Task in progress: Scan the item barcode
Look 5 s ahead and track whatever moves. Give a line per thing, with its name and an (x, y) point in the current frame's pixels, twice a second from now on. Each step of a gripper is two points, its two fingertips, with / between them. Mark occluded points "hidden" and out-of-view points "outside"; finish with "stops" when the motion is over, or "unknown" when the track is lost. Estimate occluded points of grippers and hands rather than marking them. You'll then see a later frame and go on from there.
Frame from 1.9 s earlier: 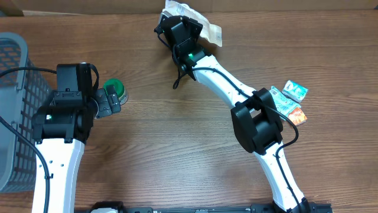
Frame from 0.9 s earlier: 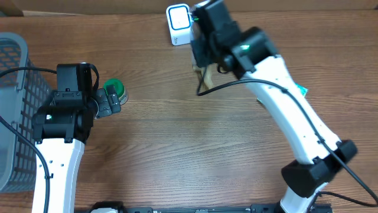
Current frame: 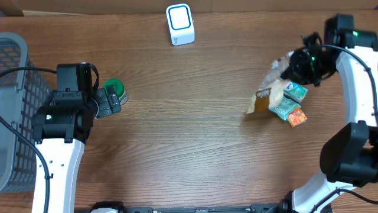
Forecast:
beige and brown snack pouch: (272, 84) (276, 99) (261, 90) stops
jar with green lid: (116, 92) (116, 92) (116, 92) (116, 92) (116, 92) (116, 92) (119, 91) (136, 91) (160, 91) (175, 91) (175, 91)
robot's left gripper: (76, 106)/(110, 97) (76, 106)/(110, 97) (76, 106)/(110, 97) (76, 106)/(110, 97) (83, 97)/(116, 88) (102, 87)/(105, 86) (99, 86)/(99, 86) (120, 87)/(120, 87) (152, 86)/(152, 86) (149, 93)/(149, 93) (92, 72)/(117, 59)
robot's right gripper: (282, 77)/(282, 77) (292, 95)/(299, 101) (293, 69)/(306, 76) (223, 77)/(240, 79) (201, 97)/(218, 100) (200, 95)/(218, 99) (201, 95)/(219, 99) (201, 95)/(220, 98) (202, 95)/(220, 99) (202, 92)/(222, 92) (171, 85)/(192, 64)

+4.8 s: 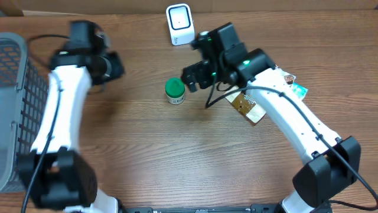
jar with green lid: (175, 91) (175, 91) (175, 91) (175, 92) (180, 90) (187, 90) (187, 90) (187, 90) (187, 89) (187, 90) (183, 87)
robot's left gripper: (113, 70)/(118, 68) (91, 73)/(117, 60) stops
robot's right gripper: (181, 81)/(205, 67) (169, 93)/(185, 72) (166, 96)/(180, 78) (169, 96)/(179, 83) (177, 88)/(194, 85) (178, 92)/(204, 91) (181, 92)/(198, 85) (178, 92)/(197, 84) (176, 87)/(194, 80) (178, 89)/(194, 84) (175, 83)/(191, 78)

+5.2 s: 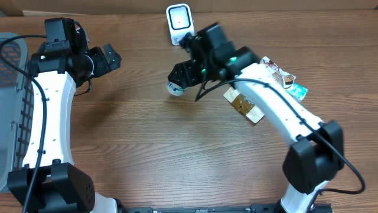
jar with green lid: (178, 83) (201, 62) (203, 60) (191, 69) hidden hidden (175, 7) (175, 13) (174, 21) (177, 37) (196, 78)
robot's right gripper: (172, 79)/(186, 73) (203, 59)/(202, 56) (209, 56)/(206, 54) (183, 68)/(193, 64) (171, 16)/(192, 6) outside (170, 18)/(176, 3) (171, 26)/(175, 11) (167, 28)/(172, 13) (174, 39)/(183, 22) (185, 94)/(198, 82)

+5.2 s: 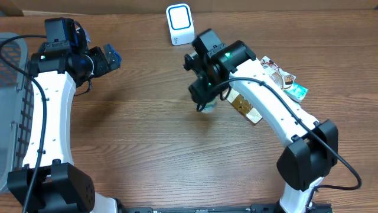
beige and brown snack pouch: (261, 90) (259, 82) (258, 78) stops
jar with green lid: (207, 100) (248, 106) (263, 114) (263, 117) stops
robot's right gripper: (197, 100)/(211, 89) (244, 108)/(260, 104) (252, 103)/(278, 103) (245, 77)/(273, 77) (254, 126)/(285, 111) (271, 135)/(307, 118) (275, 99)/(315, 86) (261, 117)/(294, 106) (253, 126)/(282, 116) stops

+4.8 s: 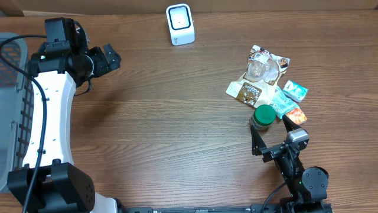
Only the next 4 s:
robot's left gripper: (90, 73)/(117, 60) (90, 68)/(119, 55) (88, 109)/(120, 100) (96, 119)/(130, 121) (96, 124)/(129, 126) stops

